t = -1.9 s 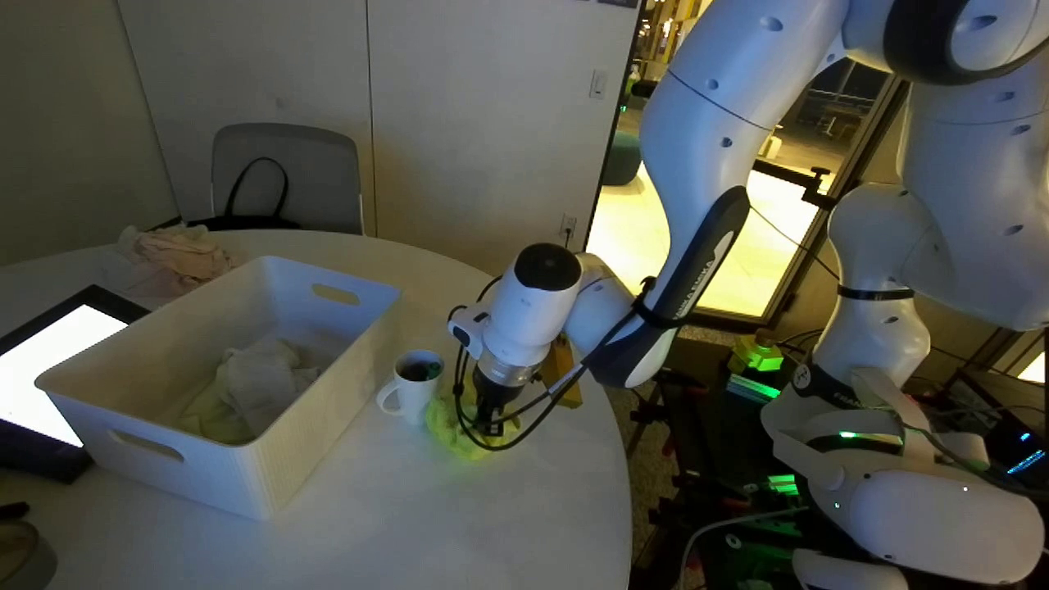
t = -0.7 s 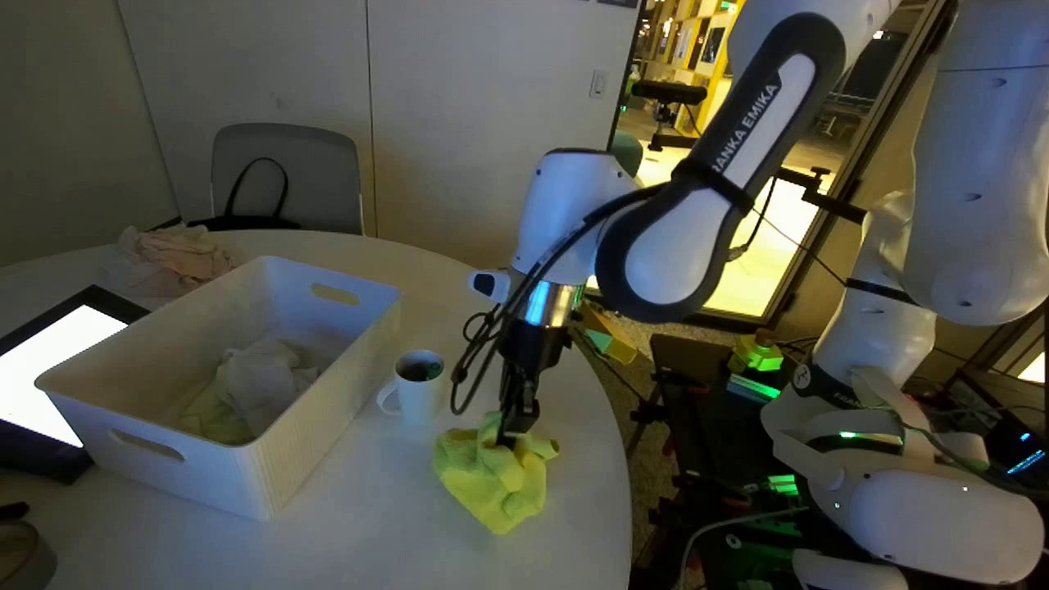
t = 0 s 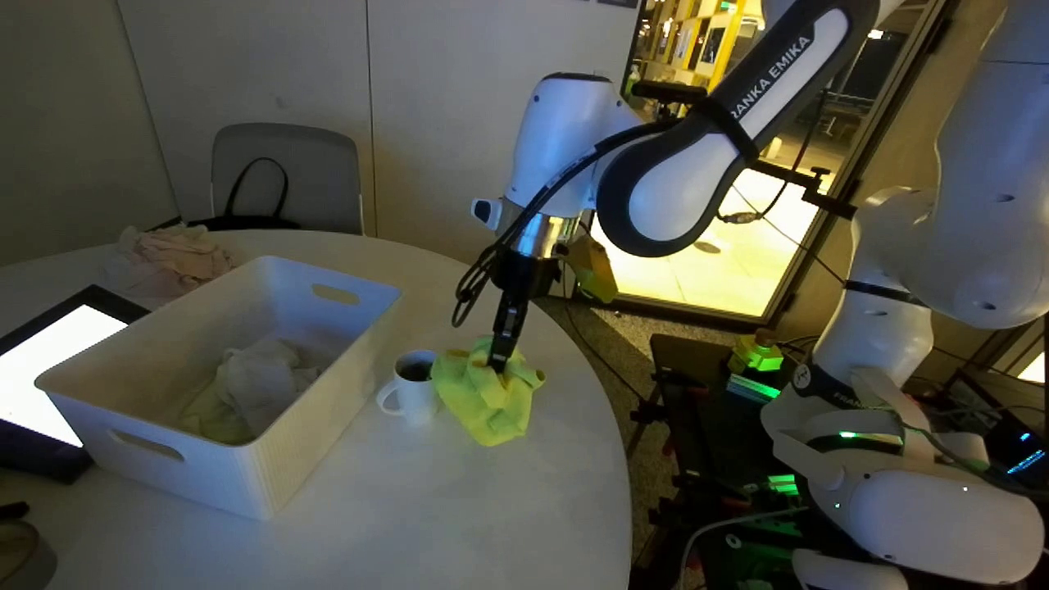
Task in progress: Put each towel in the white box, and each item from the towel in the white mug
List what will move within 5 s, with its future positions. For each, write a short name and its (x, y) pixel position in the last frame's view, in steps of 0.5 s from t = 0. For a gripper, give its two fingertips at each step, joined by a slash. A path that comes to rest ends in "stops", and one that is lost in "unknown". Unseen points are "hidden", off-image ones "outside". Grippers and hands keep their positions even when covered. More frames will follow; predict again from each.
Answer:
yellow-green towel: (487, 390) (488, 399) (488, 439) (488, 439) (488, 439) (488, 439) (488, 439) (487, 437) (485, 435) (484, 426) (484, 384)
gripper: (496, 364)/(495, 369) (499, 344)/(492, 361) (508, 337)/(495, 375) (530, 364)/(522, 404) (537, 384)/(536, 424) (530, 395)/(537, 435) (521, 397)/(531, 435) (517, 407)/(522, 425) (516, 409)/(517, 412) (503, 381)/(504, 386) (498, 324)/(498, 328)

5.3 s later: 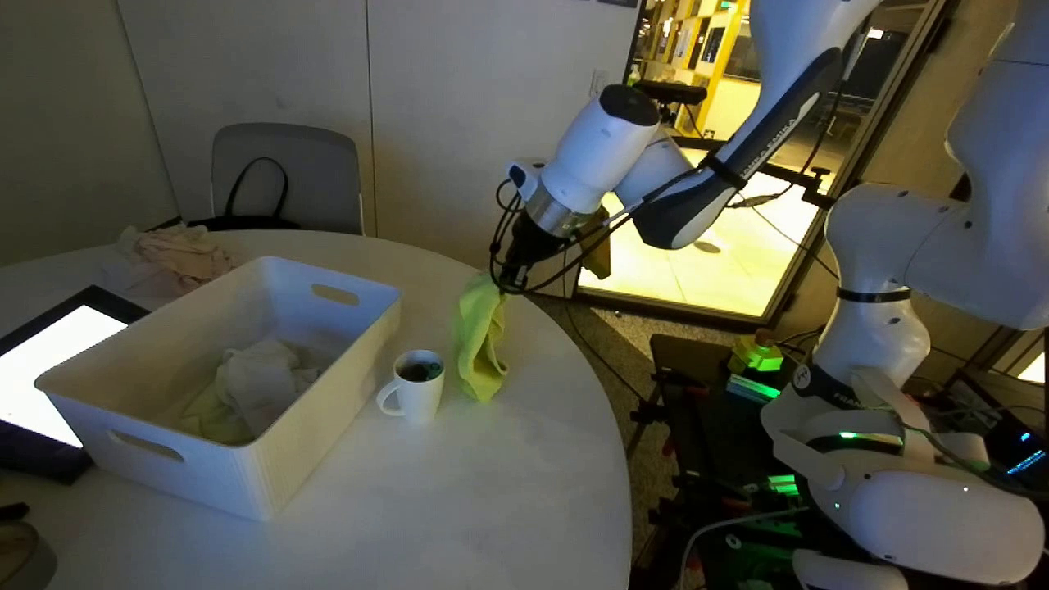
yellow-green towel: (482, 336) (485, 285) (510, 303) (536, 326) (562, 349) (563, 373) (536, 420) (521, 450) (511, 469) stops
gripper: (497, 287)/(497, 291) (503, 236)/(501, 239) (524, 223)/(522, 226) (552, 277)/(552, 280) (583, 283)/(584, 285) (588, 304)/(591, 307) (559, 304)/(569, 313) (536, 278)/(545, 300) (566, 318)/(579, 345) (573, 370)/(588, 404) (559, 396)/(565, 432)

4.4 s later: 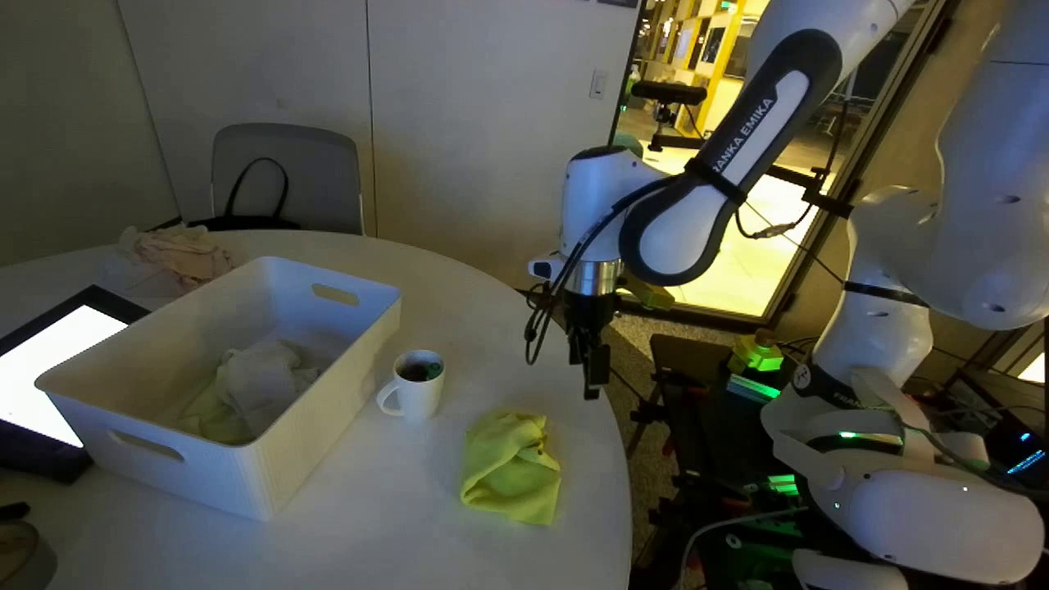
yellow-green towel: (511, 469) (511, 469) (510, 468) (500, 464) (490, 461) (486, 459) (481, 458) stops
gripper: (575, 363)/(590, 396) (561, 391)/(568, 427) (547, 412)/(547, 451) (520, 401)/(518, 442) (493, 387)/(487, 429) (482, 371)/(472, 412) (479, 381)/(470, 425) (466, 407)/(464, 459) (475, 413)/(475, 465) (477, 398)/(477, 454) (503, 418)/(509, 482)

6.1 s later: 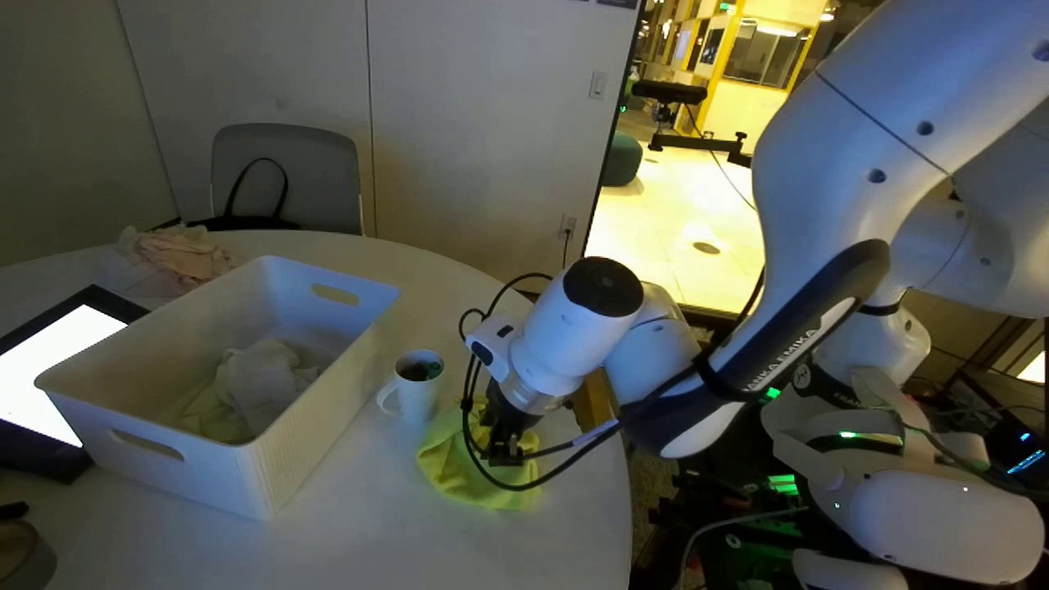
yellow-green towel: (477, 457) (483, 451) (488, 438) (495, 418) (507, 401) (522, 388) stops
gripper: (485, 425)/(487, 458) (491, 436)/(491, 440) (489, 417)/(489, 422) (494, 372)/(493, 376) (522, 342)/(520, 346) (547, 328)/(545, 331) (558, 331)/(550, 338) (557, 330)/(534, 352) (546, 346)/(525, 375) (546, 365)/(533, 395) (544, 367)/(534, 394)

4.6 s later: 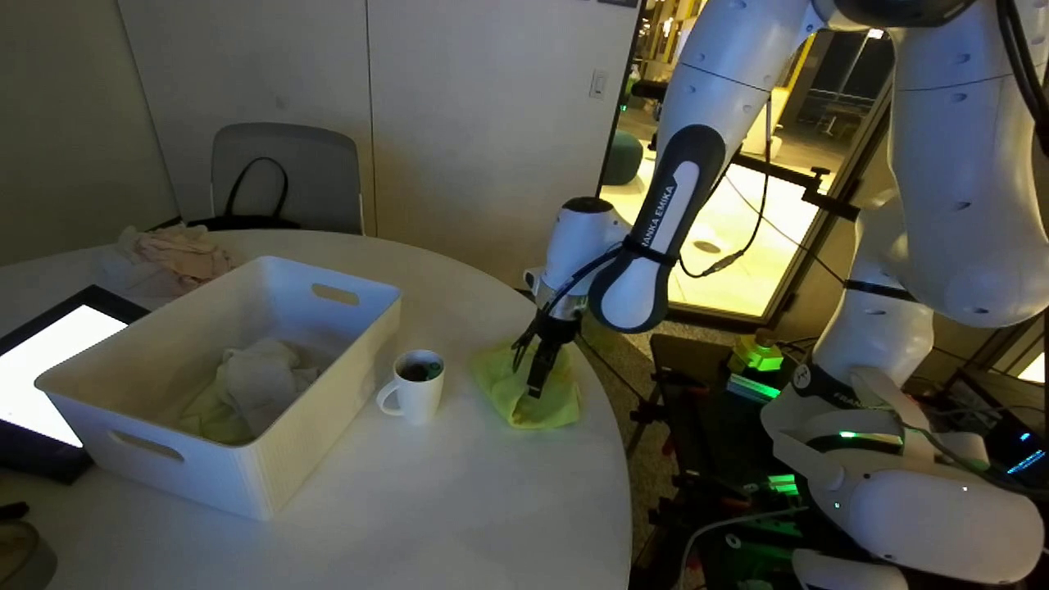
yellow-green towel: (528, 383) (528, 383) (528, 382) (529, 381) (530, 387) (532, 403) (527, 424) (515, 447) (473, 455) (430, 411) (414, 372)
gripper: (547, 366)/(535, 395) (541, 366)/(531, 393) (525, 359)/(514, 383) (518, 367)/(513, 380) (516, 379)/(515, 383) (512, 401)/(513, 406) (502, 422)/(504, 428) (486, 439)/(489, 446) (455, 404)/(457, 413) (434, 327)/(433, 334) (429, 281)/(427, 287)

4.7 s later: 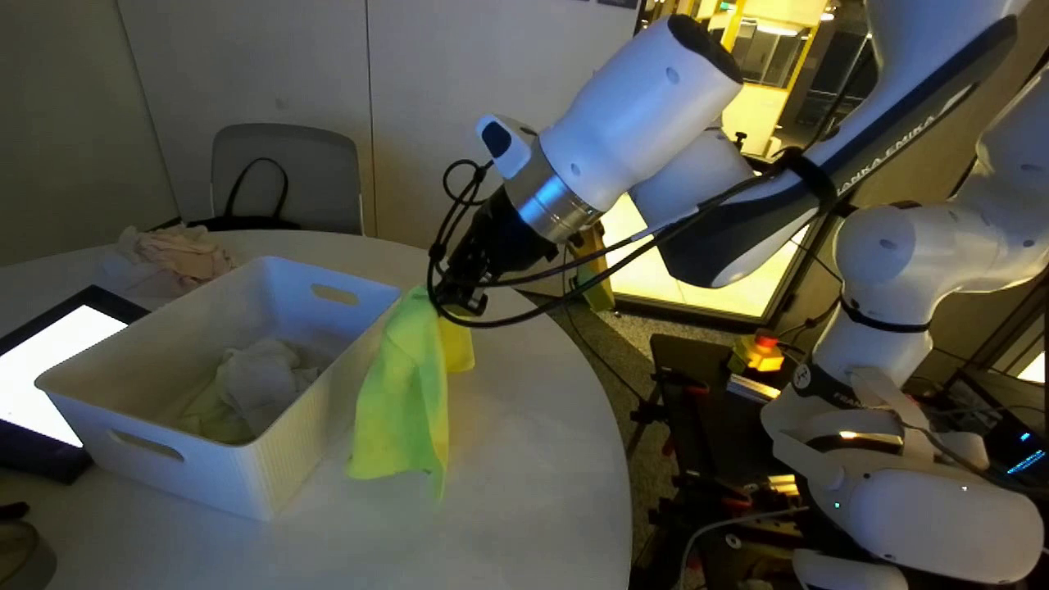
yellow-green towel: (410, 387) (417, 359) (415, 328) (421, 312) (446, 299) (469, 272) (435, 302) (367, 304) (313, 265) (247, 239) (245, 330)
gripper: (430, 303)/(428, 310) (431, 267)/(428, 273) (436, 238)/(432, 243) (429, 215)/(426, 219) (457, 209)/(456, 214) (469, 185)/(469, 191) (425, 209)/(426, 214) (360, 209)/(360, 214) (304, 158)/(301, 161) (229, 129)/(225, 131) (244, 138)/(230, 147)

